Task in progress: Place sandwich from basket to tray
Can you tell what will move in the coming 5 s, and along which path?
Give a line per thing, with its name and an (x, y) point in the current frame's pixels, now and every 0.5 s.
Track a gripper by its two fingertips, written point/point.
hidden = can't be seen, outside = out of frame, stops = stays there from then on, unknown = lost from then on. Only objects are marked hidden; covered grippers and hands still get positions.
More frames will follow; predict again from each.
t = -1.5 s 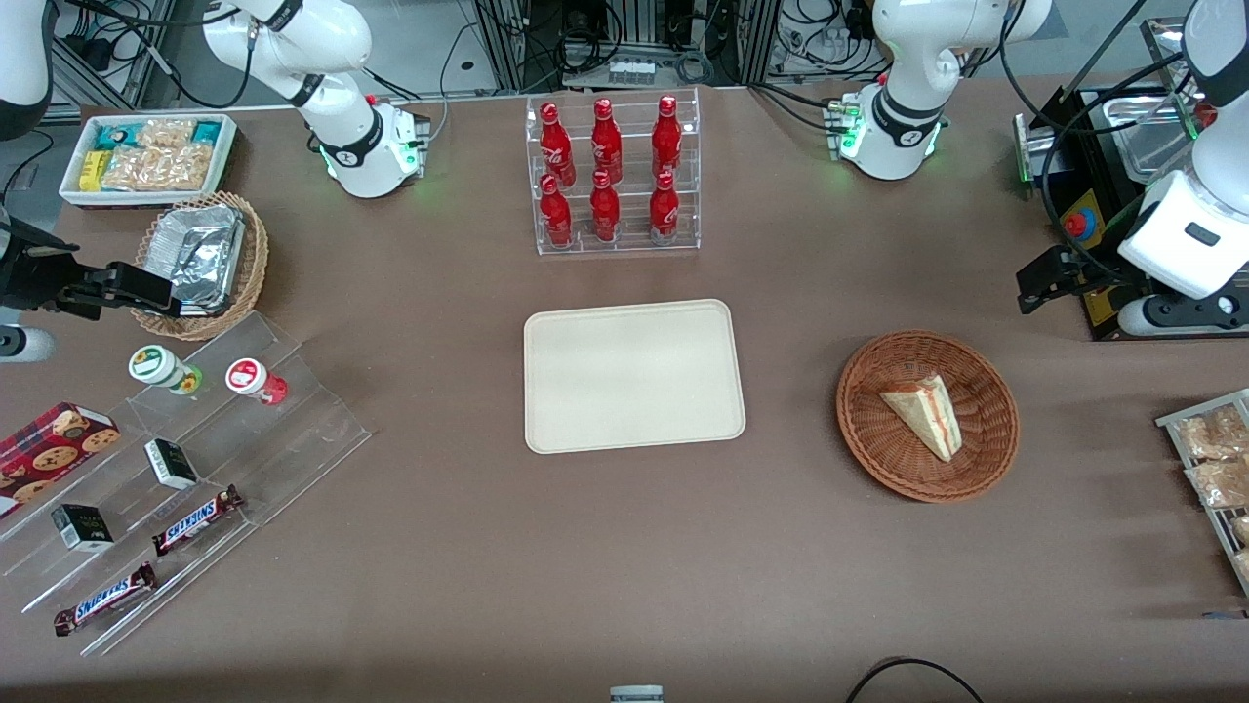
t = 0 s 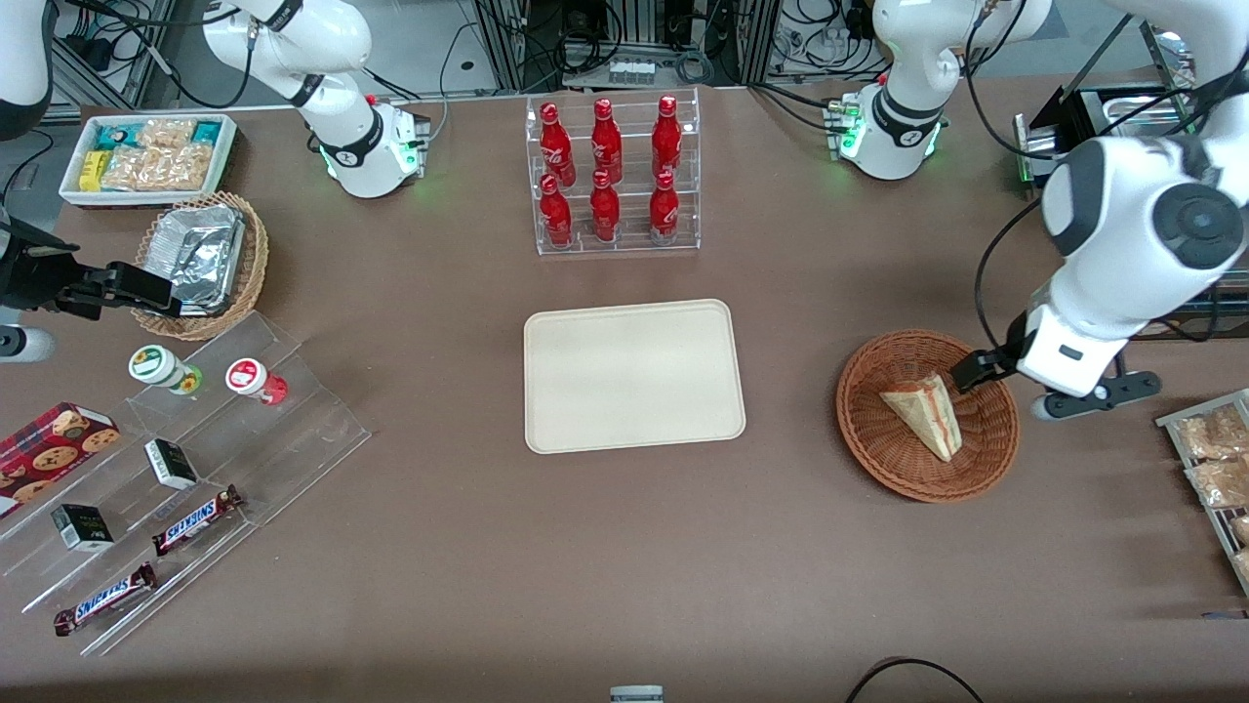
triangular sandwich: (927, 414) (927, 414) (927, 414) (927, 414) (927, 415) (927, 424) (933, 403) (819, 389) (715, 387) (660, 384) (636, 380)
gripper: (963, 387)/(1024, 371) (930, 400)/(981, 379) (915, 404)/(963, 383) (905, 404)/(952, 384) (905, 406)/(944, 389) (921, 406)/(930, 402) (930, 387)/(941, 382) (809, 354)/(819, 352) (703, 355)/(713, 354) (647, 358)/(656, 359) (630, 358)/(640, 359)

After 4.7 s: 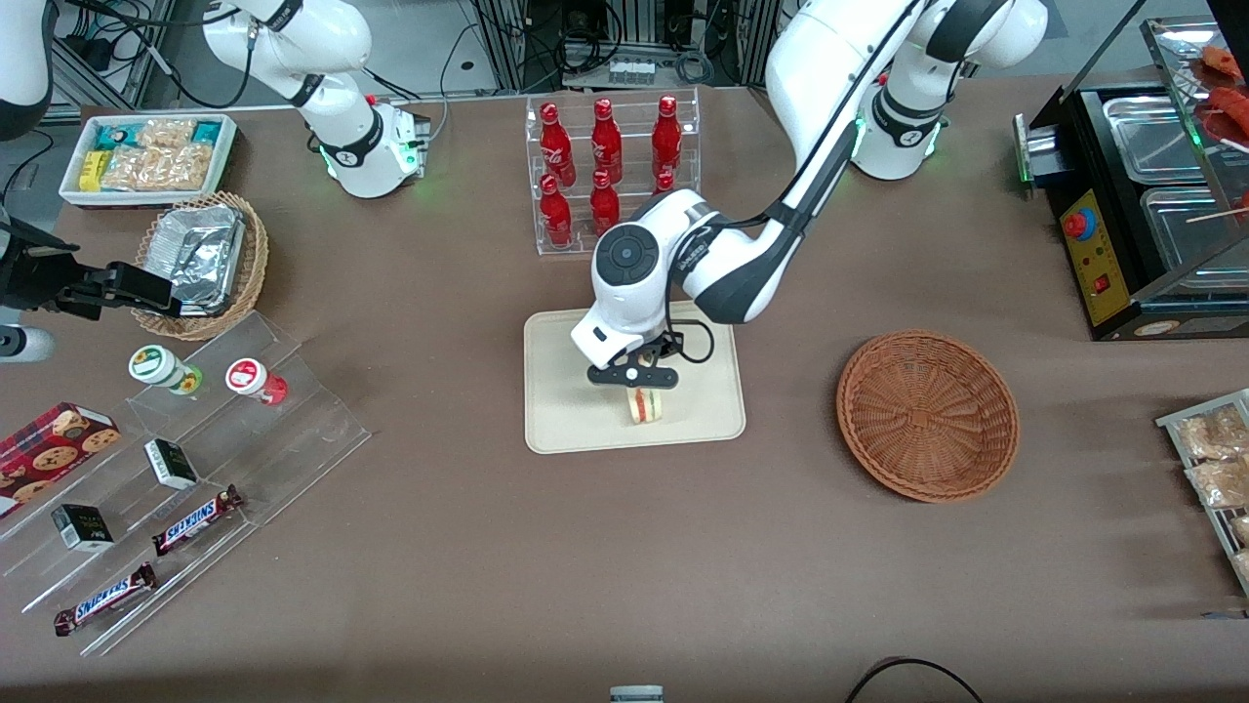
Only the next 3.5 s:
gripper: (637, 359)/(646, 360) (627, 357)/(638, 358) (611, 356)/(653, 359) (628, 359)/(686, 355) (730, 347)/(796, 337) (884, 312)/(959, 310) (988, 305)/(1067, 305) (1020, 313)/(1102, 310)

